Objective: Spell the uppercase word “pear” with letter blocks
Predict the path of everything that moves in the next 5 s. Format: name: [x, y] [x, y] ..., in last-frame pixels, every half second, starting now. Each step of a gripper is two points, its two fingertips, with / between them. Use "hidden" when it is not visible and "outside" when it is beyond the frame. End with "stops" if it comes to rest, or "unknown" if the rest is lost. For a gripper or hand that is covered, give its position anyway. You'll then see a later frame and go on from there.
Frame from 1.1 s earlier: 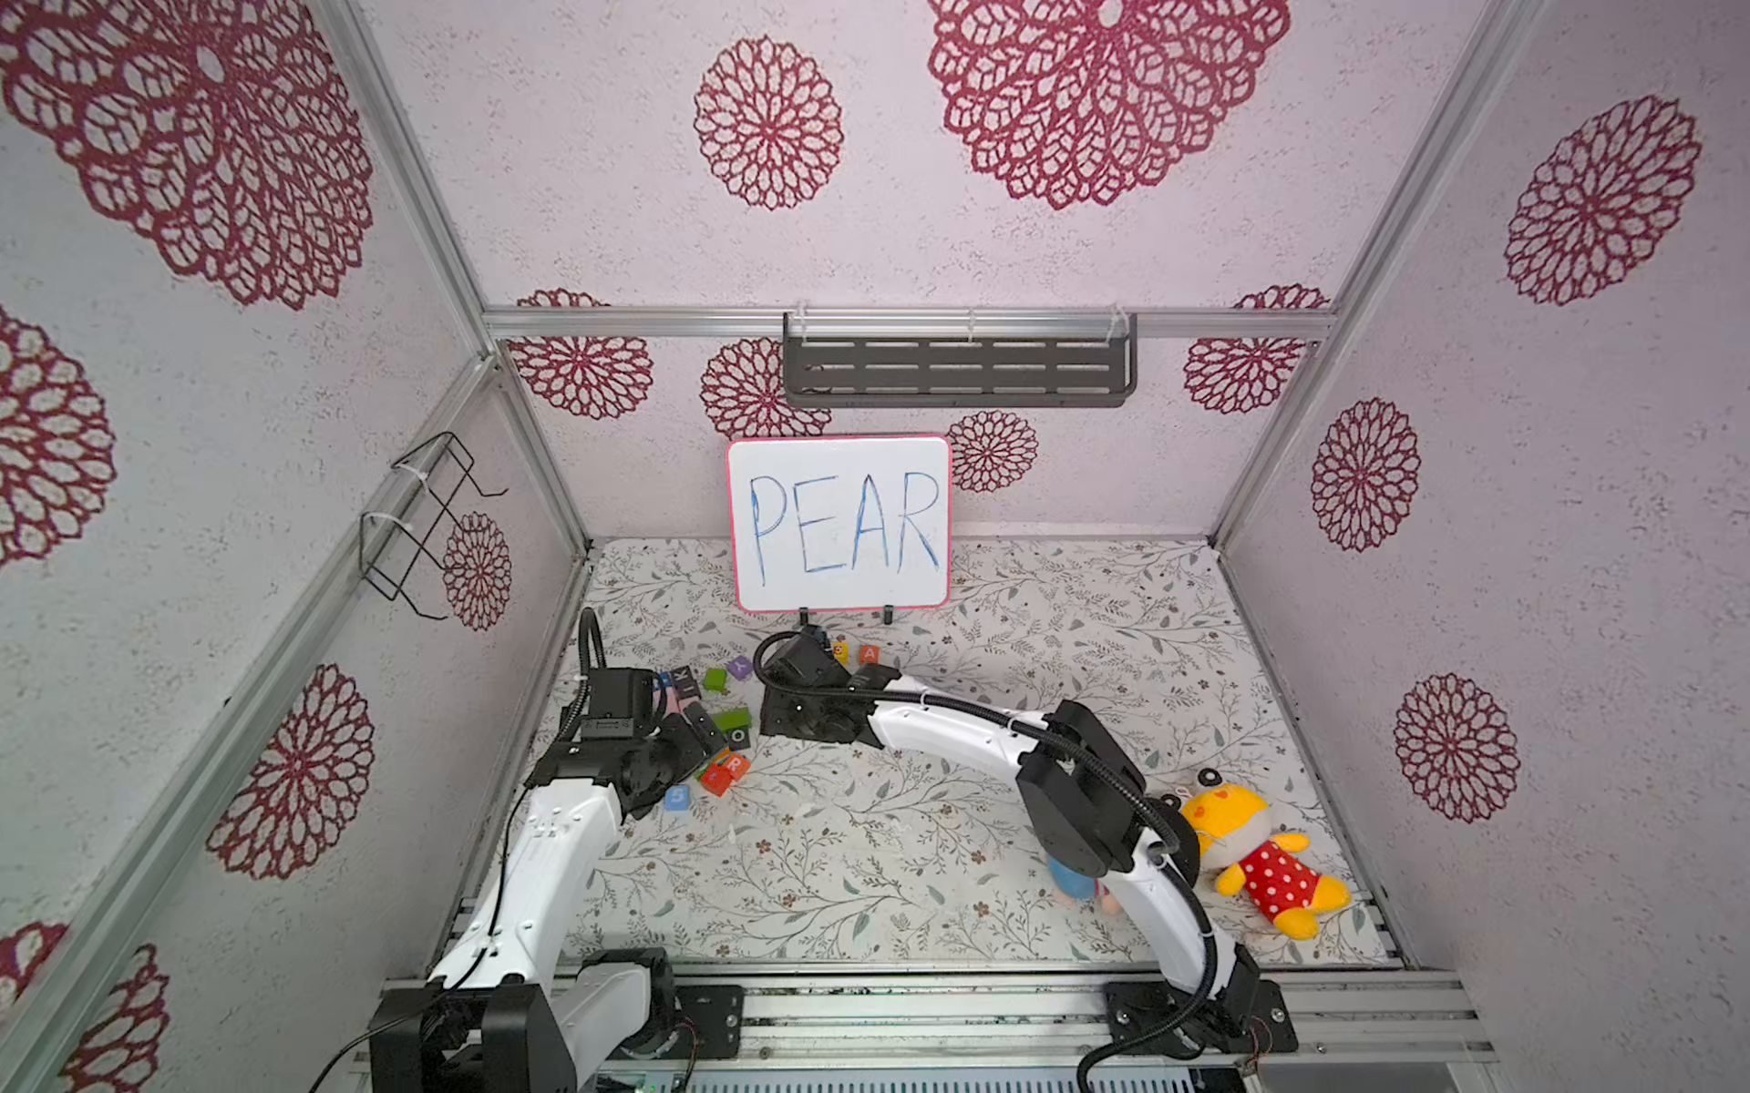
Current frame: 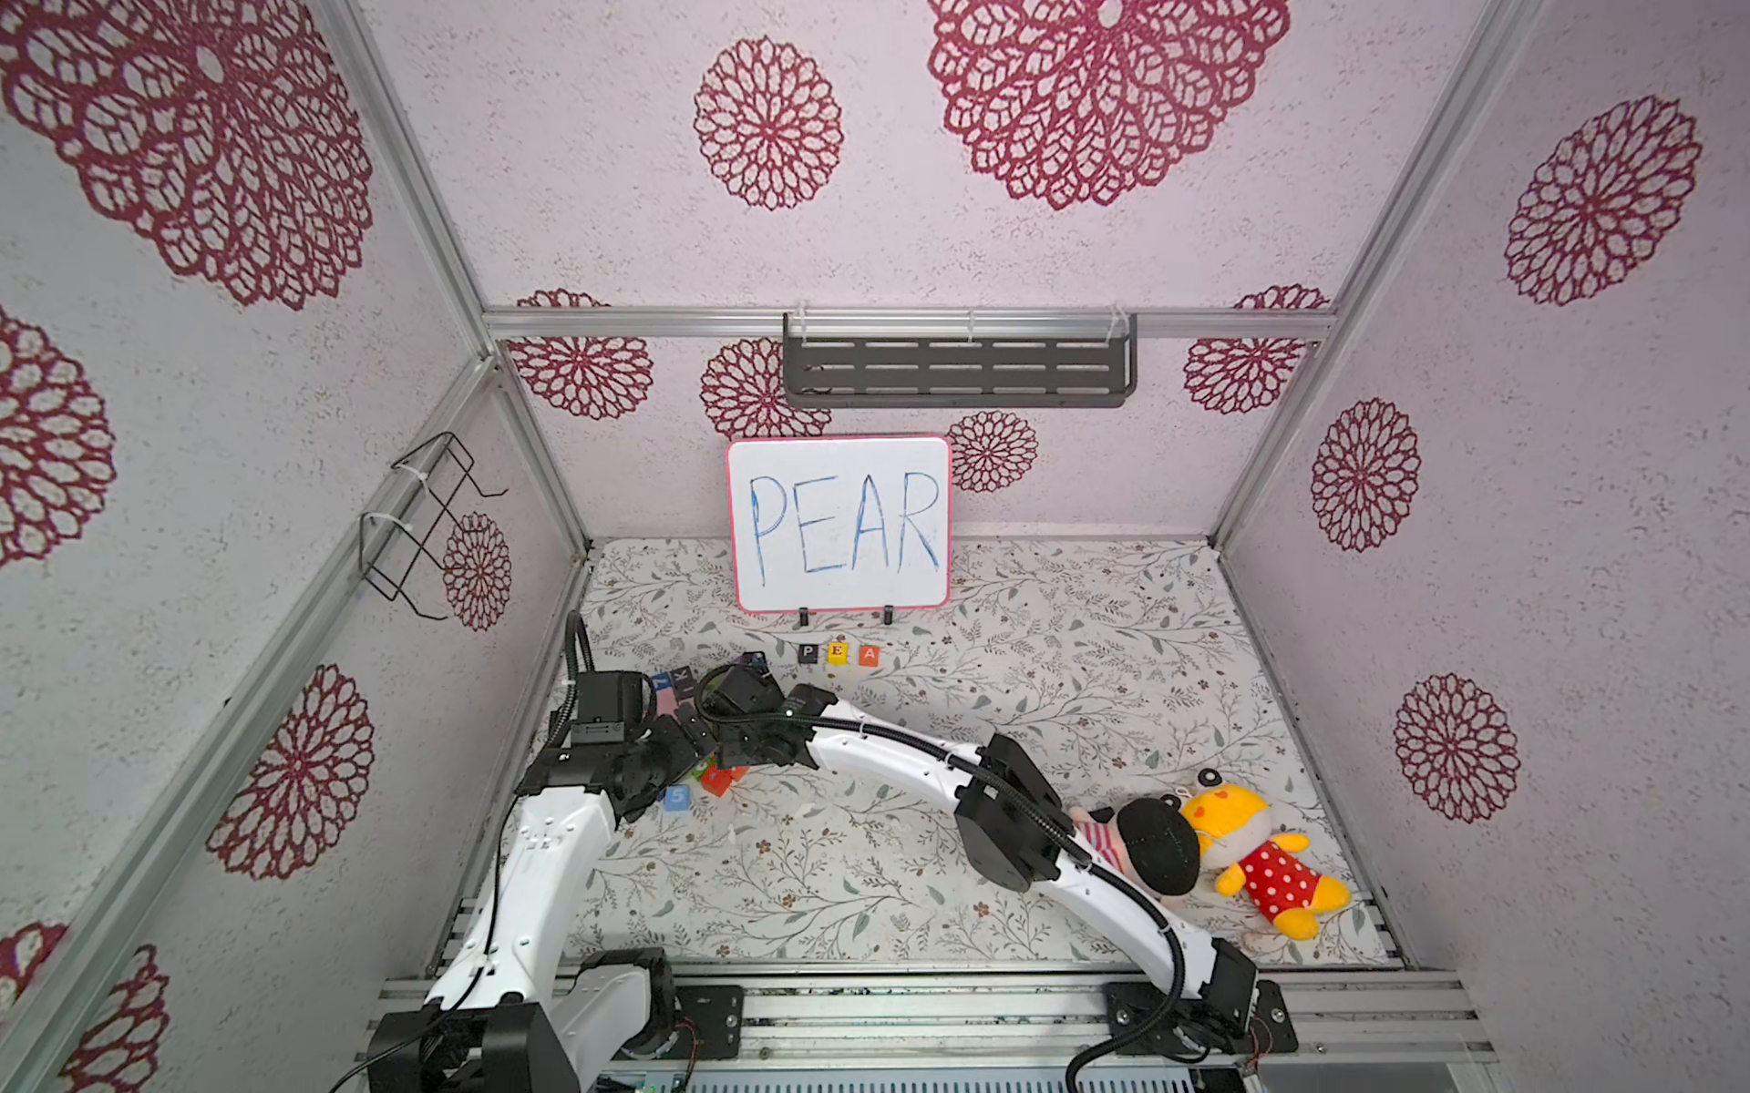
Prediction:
orange letter R block: [733, 773] [735, 778] [741, 783] [751, 792] [761, 801] hidden hidden hidden hidden hidden [818, 781]
robot's right gripper: [720, 746]/[765, 741] [734, 751]/[777, 741] [730, 760]/[775, 744] [736, 767]/[781, 748] [742, 785]/[787, 761] [747, 799]/[789, 775] [749, 843]/[790, 815] [756, 817]/[799, 796] [788, 809]/[830, 785] [817, 803]/[860, 776] [795, 780]/[843, 762]

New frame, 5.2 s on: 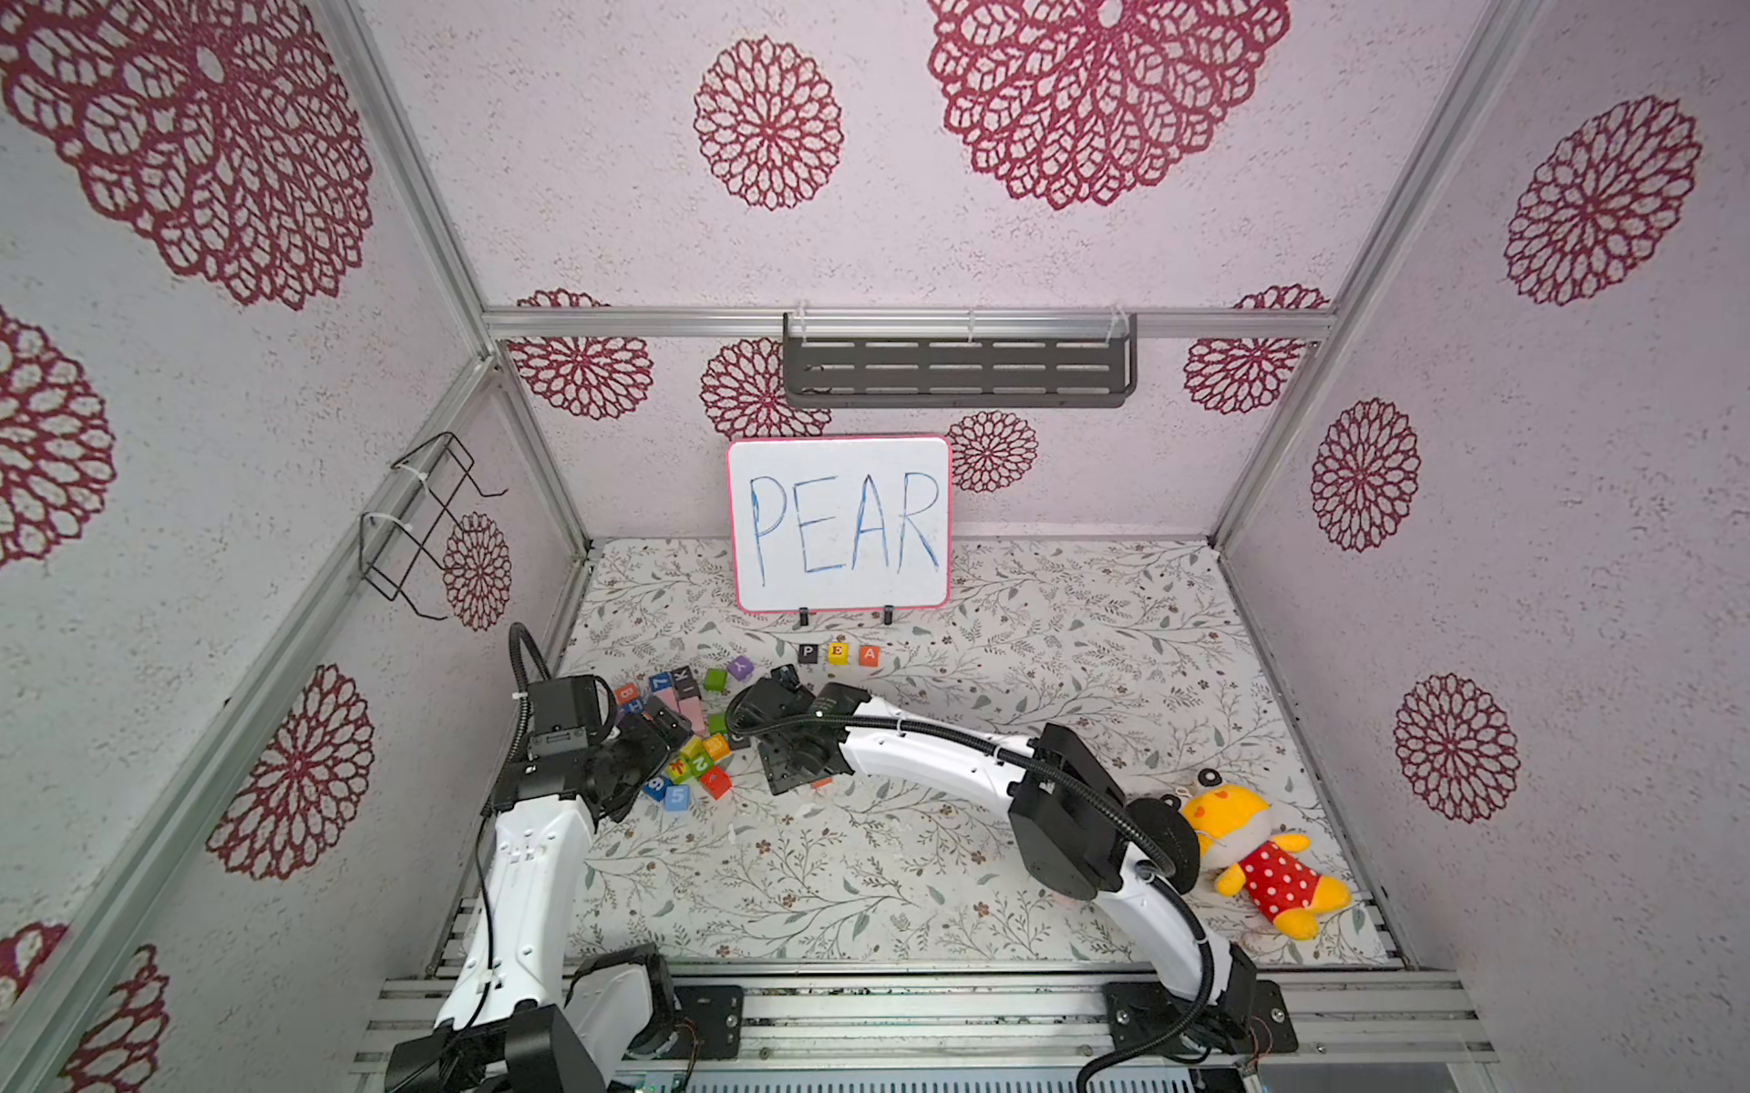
orange letter R block: [818, 781] hidden hidden hidden hidden hidden hidden [902, 656] stops
robot's left gripper: [642, 777]/[688, 722] [641, 776]/[687, 721] [664, 754]/[712, 705] [684, 711]/[735, 669] [680, 713]/[731, 671] [675, 720]/[727, 678] [672, 722]/[724, 679] [635, 723]/[702, 693] [612, 715]/[682, 699] [611, 687]/[678, 675] [605, 671]/[672, 658]
robot's right gripper: [781, 768]/[827, 752] [807, 780]/[832, 773] [871, 742]/[890, 739] [894, 647]/[912, 648] [895, 661]/[913, 662] [893, 658]/[910, 659] [894, 655]/[916, 657] [910, 648]/[972, 641] [1091, 704]/[1163, 700] [1120, 706]/[1191, 710] [1123, 691]/[1191, 695]

